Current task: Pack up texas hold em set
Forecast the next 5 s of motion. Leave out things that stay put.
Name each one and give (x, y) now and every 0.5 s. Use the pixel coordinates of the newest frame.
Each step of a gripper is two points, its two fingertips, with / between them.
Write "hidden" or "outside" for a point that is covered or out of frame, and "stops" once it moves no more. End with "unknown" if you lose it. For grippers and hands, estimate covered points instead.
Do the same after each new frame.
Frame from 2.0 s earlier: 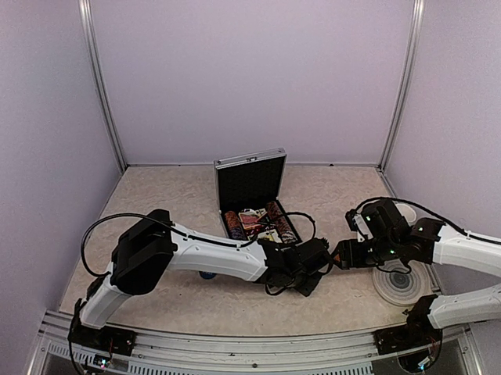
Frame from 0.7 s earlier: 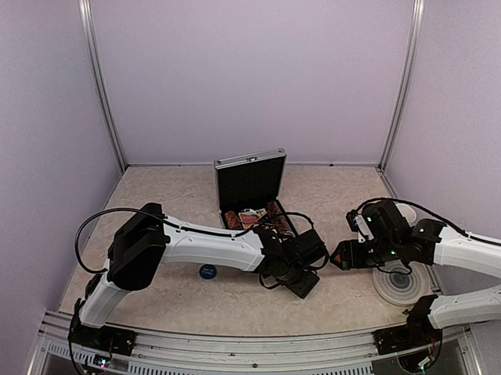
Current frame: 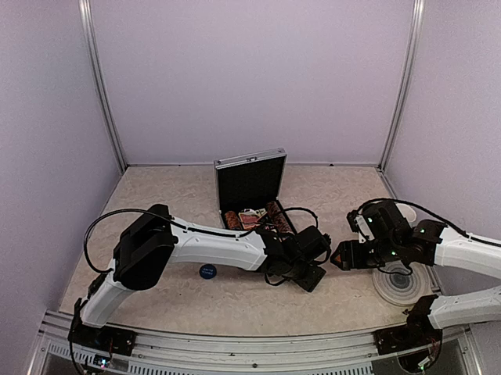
robot's left gripper: (300, 269)/(318, 281) (303, 269)/(315, 278) (304, 271)/(314, 278) (296, 283)/(305, 290) (283, 281)/(294, 287) (287, 275)/(298, 277) (292, 275)/(305, 273) (299, 276)/(317, 268) (299, 276)/(320, 266) stops
robot's right gripper: (331, 259)/(349, 259) (331, 259)/(349, 259) (329, 262)/(347, 261) (329, 262)/(347, 261) (318, 271)/(330, 270) (307, 277)/(322, 277) (308, 273)/(321, 275) (310, 274)/(320, 276) (307, 273)/(317, 277) (307, 269)/(319, 275) (304, 268)/(316, 274)

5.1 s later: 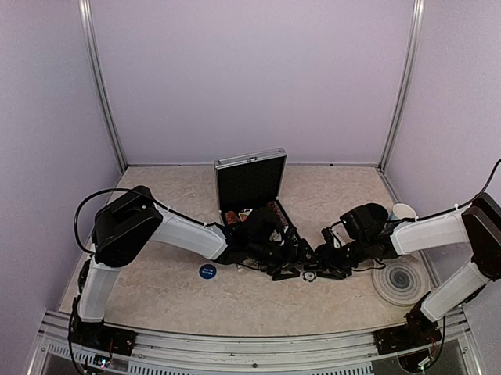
robot's left gripper: (299, 276)/(320, 263) (299, 276)/(320, 263) (298, 277)/(318, 263) (298, 277)/(317, 264) (305, 277)/(322, 265) (298, 257)/(315, 249) (282, 265)/(301, 265) (244, 262)/(265, 267) (205, 248)/(226, 256) (198, 255)/(219, 264) (193, 252)/(210, 263)
robot's right gripper: (303, 268)/(316, 274) (302, 268)/(315, 275) (299, 268)/(311, 274) (297, 268)/(308, 274) (302, 268)/(314, 270) (309, 245)/(329, 243) (315, 245)/(340, 242) (313, 255)/(335, 246) (281, 270)/(297, 254) (281, 286)/(301, 266) (292, 292)/(312, 272)

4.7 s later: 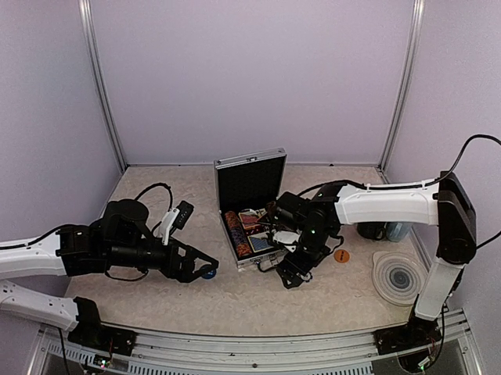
robot's left gripper: (197, 254)/(217, 264) (191, 251)/(209, 262) (177, 243)/(194, 251) (173, 241)/(192, 248) (173, 241)/(193, 249) (174, 242)/(193, 250) (174, 248)/(193, 255) (185, 266)/(203, 267) (216, 272)/(228, 268) (230, 269)/(236, 264) (237, 270)/(241, 265)
robot's right gripper: (286, 287)/(307, 266) (294, 294)/(314, 274) (302, 285)/(319, 269) (304, 282)/(316, 270) (298, 285)/(309, 272) (298, 283)/(306, 274) (291, 277)/(299, 268) (280, 266)/(288, 256) (262, 274)/(269, 261) (252, 278)/(259, 264) (248, 281)/(255, 267)

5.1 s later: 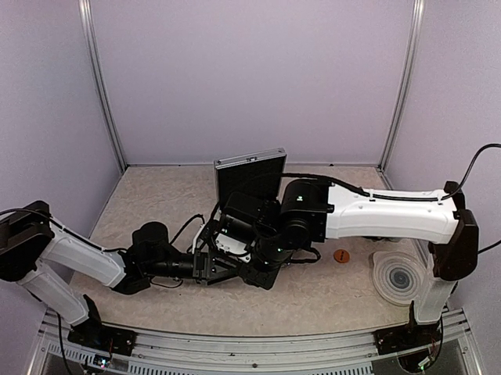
black and white poker chip: hidden hidden hidden hidden (305, 213) hidden hidden hidden (289, 239) stops
robot's left gripper: (238, 272)/(242, 266) (244, 273)/(247, 267) (253, 275)/(253, 275) (277, 236)/(277, 236) (305, 232)/(306, 233) (300, 232)/(300, 233) (297, 234)/(297, 235) (294, 237)/(294, 238) (281, 225)/(292, 245) (232, 207)/(261, 227) (180, 222)/(209, 236)
robot's right gripper: (247, 282)/(254, 268) (247, 283)/(254, 269) (248, 283)/(255, 268) (285, 266)/(308, 237) (321, 257)/(351, 233) (331, 249)/(362, 227) (326, 251)/(357, 229) (323, 254)/(354, 231) (324, 246)/(355, 229) (324, 253)/(350, 242) (327, 259)/(350, 250)

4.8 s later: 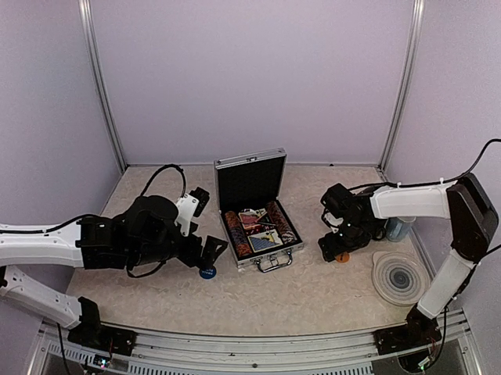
orange big blind button: (341, 255) (341, 256) (338, 257) (319, 261) (304, 271) (312, 304) (315, 309) (315, 309) (315, 313) hidden hidden
robot's left gripper: (197, 227)/(226, 244) (178, 222)/(208, 235) (178, 223)/(209, 236) (177, 222)/(207, 234) (181, 229)/(211, 241) (181, 234)/(211, 246) (183, 234)/(213, 246) (180, 230)/(209, 242) stops
robot's right gripper: (325, 258)/(349, 248) (328, 259)/(347, 252) (330, 258)/(343, 253) (329, 259)/(341, 254) (300, 227)/(312, 222) (290, 258)/(307, 248) (302, 311)/(331, 291) (298, 317)/(323, 300) (299, 325)/(319, 311) (303, 324)/(316, 314) (306, 319)/(319, 309)

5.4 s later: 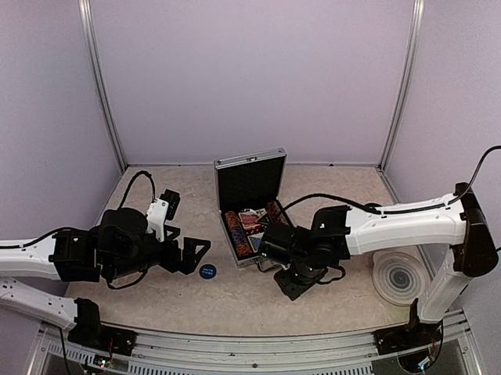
blue small blind button: (207, 271) (207, 271) (207, 271) (207, 271) (207, 271) hidden hidden (322, 295) (331, 297) (336, 298) (336, 298)
robot's left gripper: (179, 232)/(209, 244) (179, 242)/(209, 253) (178, 252)/(208, 262) (185, 259)/(215, 270) (186, 269)/(215, 280) (194, 271)/(222, 282) (198, 269)/(219, 277) (206, 268)/(214, 271) (199, 267)/(218, 274) (198, 251)/(230, 264) (189, 241)/(221, 253)
robot's right gripper: (285, 290)/(299, 280) (257, 248)/(270, 239) (252, 242)/(264, 234) (246, 243)/(267, 228) (259, 240)/(286, 222) (265, 248)/(293, 230) (267, 248)/(295, 230) (269, 248)/(298, 229) (285, 265)/(315, 247) (317, 305)/(347, 290) (321, 307)/(349, 294)

